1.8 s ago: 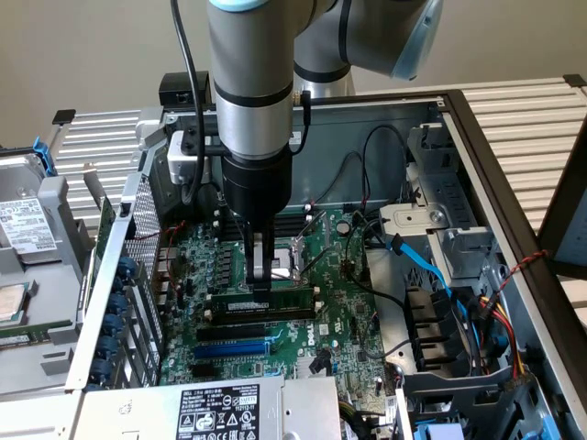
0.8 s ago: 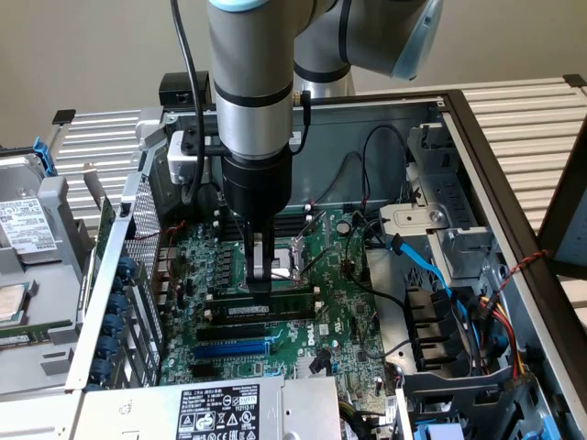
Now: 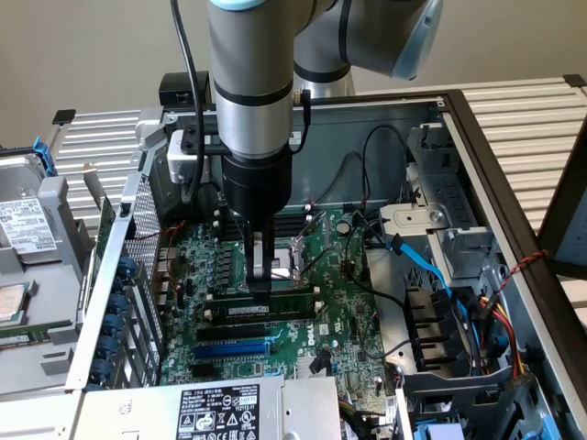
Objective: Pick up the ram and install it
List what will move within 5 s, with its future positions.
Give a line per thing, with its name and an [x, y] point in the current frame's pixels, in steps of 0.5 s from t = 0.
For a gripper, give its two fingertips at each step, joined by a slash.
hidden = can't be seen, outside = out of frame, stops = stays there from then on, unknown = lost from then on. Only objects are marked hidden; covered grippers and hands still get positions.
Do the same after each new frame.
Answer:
black two-finger gripper: [261, 305]/[261, 294] [261, 301]/[261, 290] [261, 297]/[261, 288] [262, 292]/[262, 287] stops

